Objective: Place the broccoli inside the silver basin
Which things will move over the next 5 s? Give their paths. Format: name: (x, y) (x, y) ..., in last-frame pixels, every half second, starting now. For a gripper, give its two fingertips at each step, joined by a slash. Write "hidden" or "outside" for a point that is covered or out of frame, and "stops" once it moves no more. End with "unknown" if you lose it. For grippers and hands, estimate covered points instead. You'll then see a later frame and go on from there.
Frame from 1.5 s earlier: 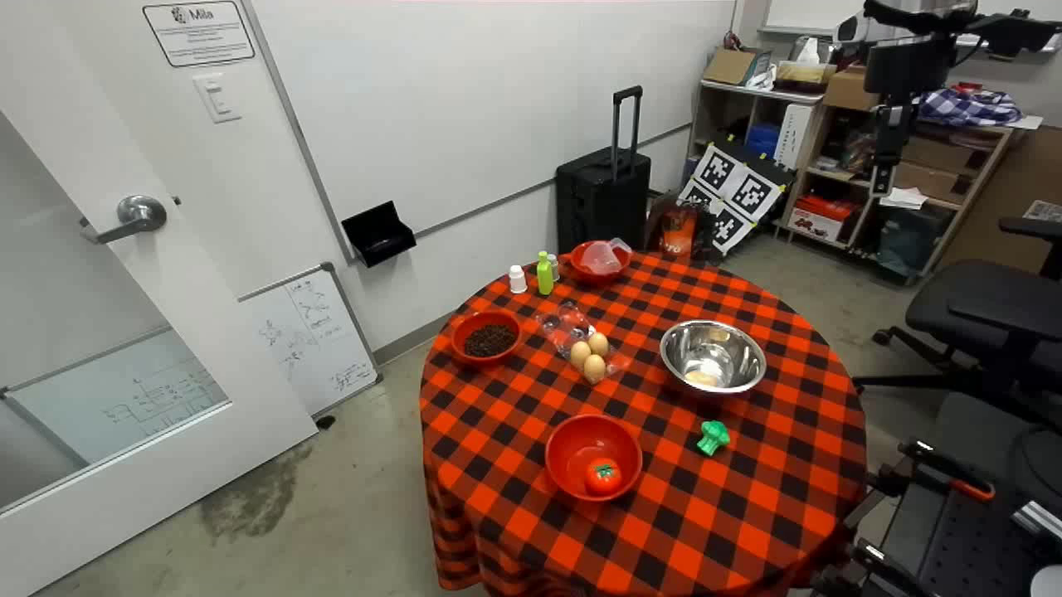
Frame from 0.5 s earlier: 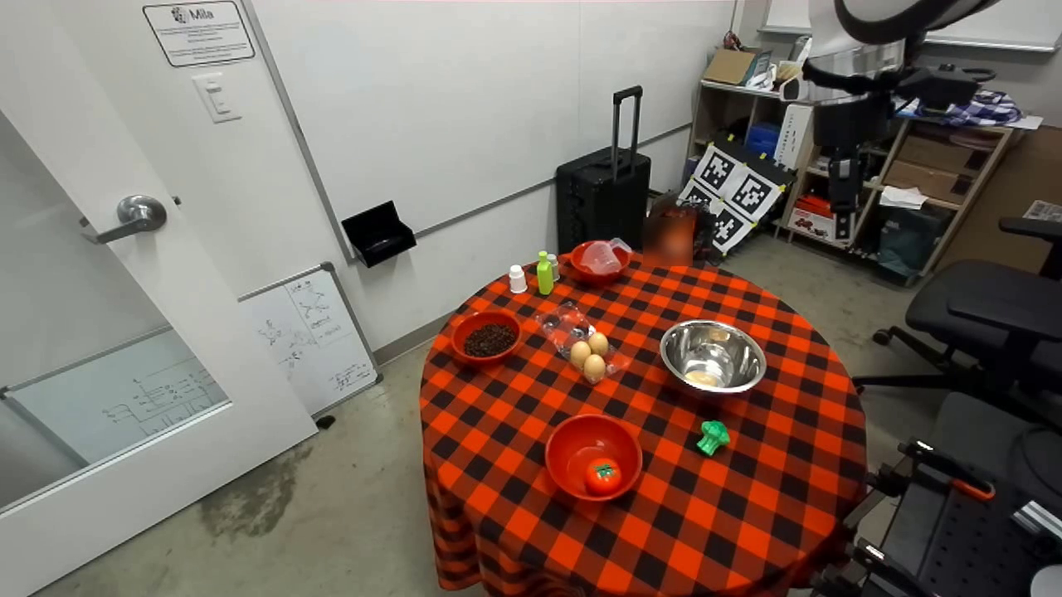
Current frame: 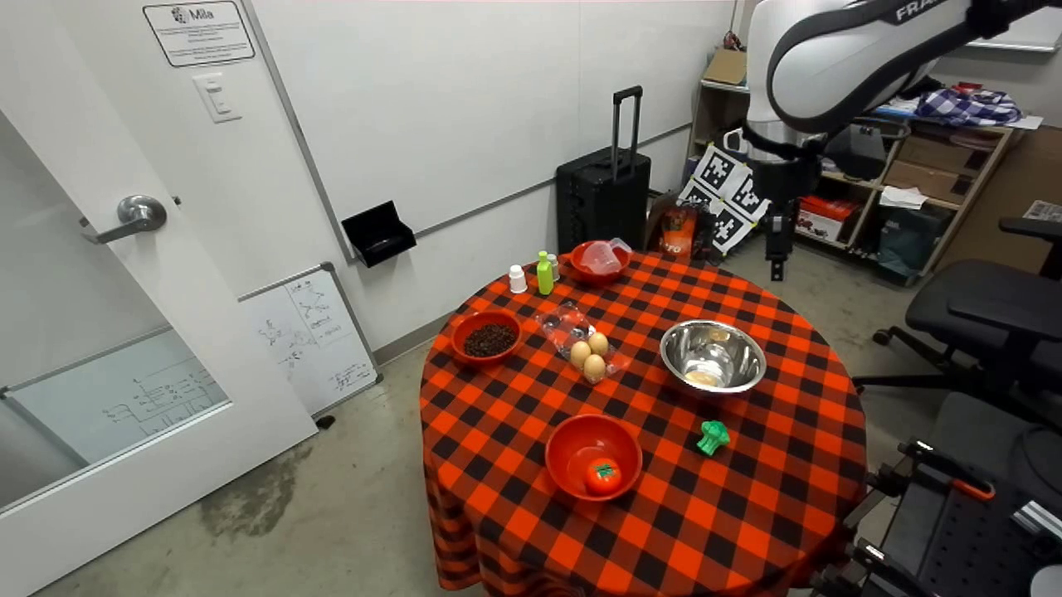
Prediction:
gripper: (785, 252)/(778, 280) (759, 313)/(749, 343) (756, 350)/(743, 382) (756, 352)/(742, 384) (743, 370)/(726, 403) (746, 413)/(726, 446) (746, 430)/(723, 463) (747, 434)/(725, 469) (743, 428)/(721, 463) (733, 426)/(710, 460) (728, 429)/(706, 463)

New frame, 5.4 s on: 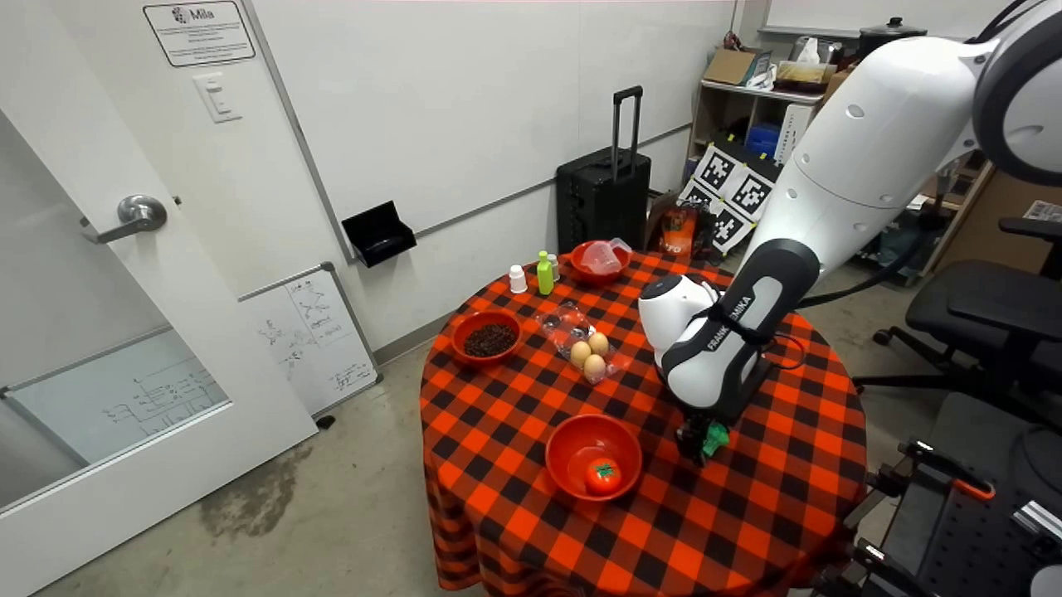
green toy broccoli: (714, 438) (712, 438) (705, 415) (710, 386) (730, 357) (732, 340) (725, 352) (718, 364) stops
gripper: (724, 431)/(703, 464) (721, 439)/(706, 462) (711, 422)/(696, 445) (717, 389)/(700, 412) (740, 358)/(721, 377) (744, 341)/(726, 358) (736, 355)/(718, 372) (735, 353)/(710, 376) (734, 351)/(708, 376) (725, 344)/(698, 368) (721, 327)/(694, 351)

